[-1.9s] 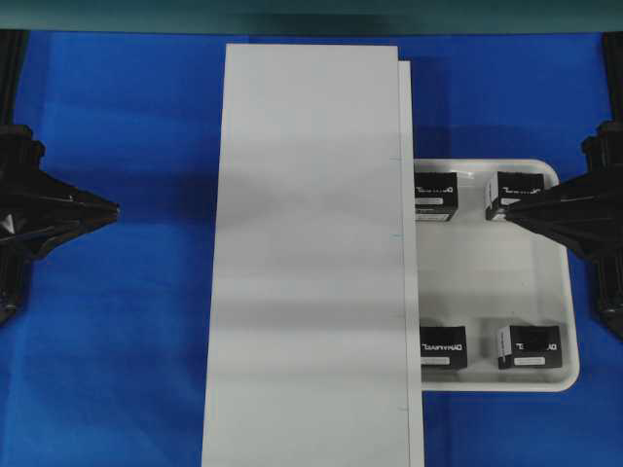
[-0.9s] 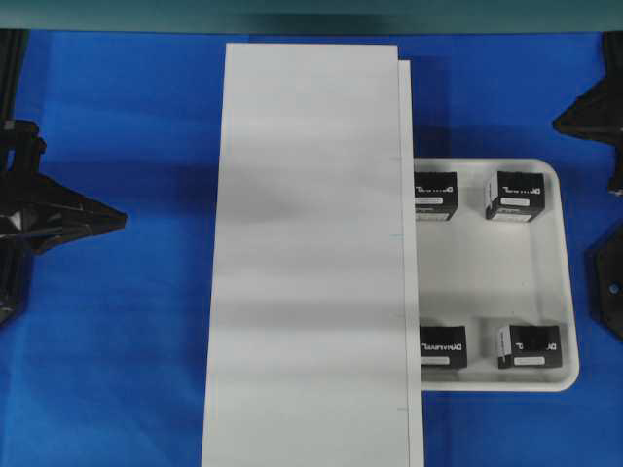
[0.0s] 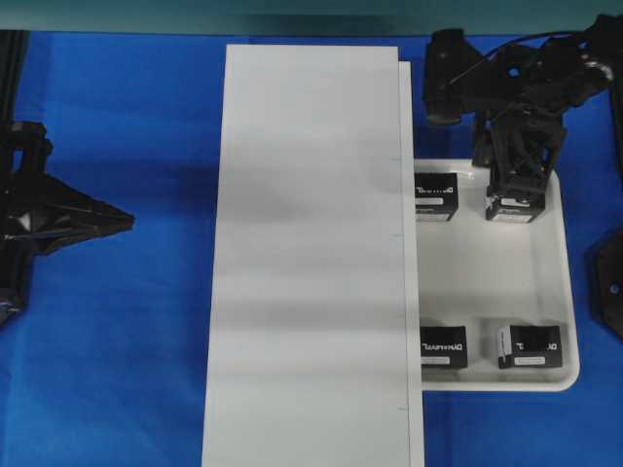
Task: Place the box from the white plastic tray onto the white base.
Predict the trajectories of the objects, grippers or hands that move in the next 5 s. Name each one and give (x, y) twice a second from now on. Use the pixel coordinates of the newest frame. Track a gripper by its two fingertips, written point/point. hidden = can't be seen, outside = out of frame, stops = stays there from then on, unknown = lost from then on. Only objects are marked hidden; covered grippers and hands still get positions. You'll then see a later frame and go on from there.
small black box: (435, 197) (435, 197) (435, 197) (435, 197) (435, 195) (443, 199) (455, 173) (448, 103) (409, 74) (388, 97) (382, 120)
robot's left gripper: (106, 203)/(106, 203) (128, 212)/(128, 212) (128, 214)/(128, 214) stops
robot's right gripper: (472, 172)/(473, 148) (459, 207)/(458, 142) (437, 217)/(437, 155) (428, 225)/(427, 166) (427, 229)/(426, 170) (434, 229)/(432, 195) (459, 200)/(458, 164) (454, 124)/(455, 83) (408, 93)/(409, 51) (389, 118)/(389, 80) (383, 146)/(382, 109)

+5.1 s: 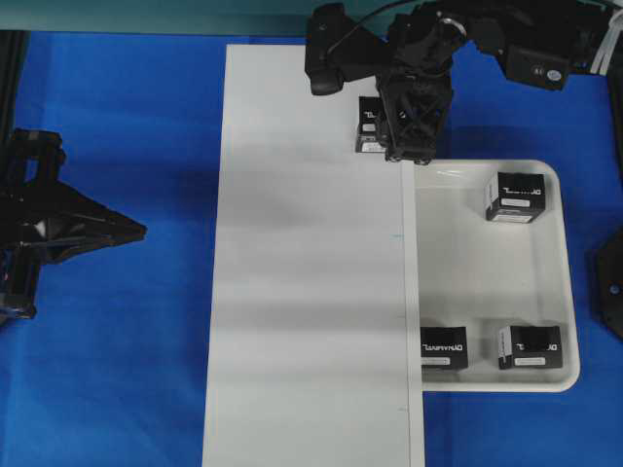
robot's right gripper: (382, 148)/(381, 111) (378, 151)/(377, 114) (378, 153)/(378, 116) (379, 154)/(379, 118) (375, 167)/(374, 105) (369, 165)/(367, 101) (373, 151)/(373, 87) (379, 134)/(382, 63) (405, 120)/(416, 41) (469, 141)/(484, 55) (528, 179)/(537, 89)

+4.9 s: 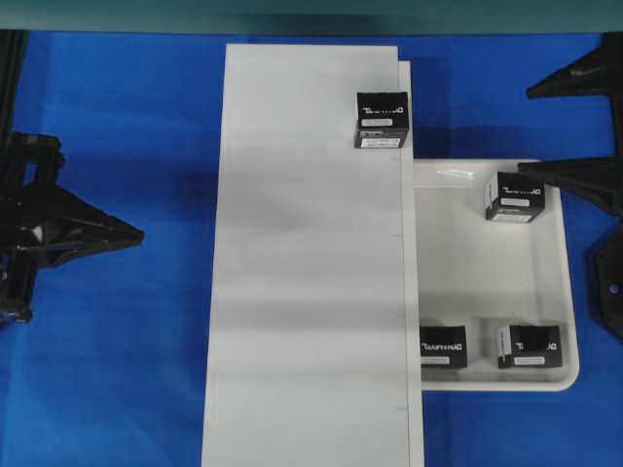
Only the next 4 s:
robot's right gripper: (525, 177)/(533, 86) (537, 188)/(544, 99) (544, 209)/(546, 122) (549, 218)/(551, 134) (553, 227)/(554, 146) (550, 232)/(551, 151) stops

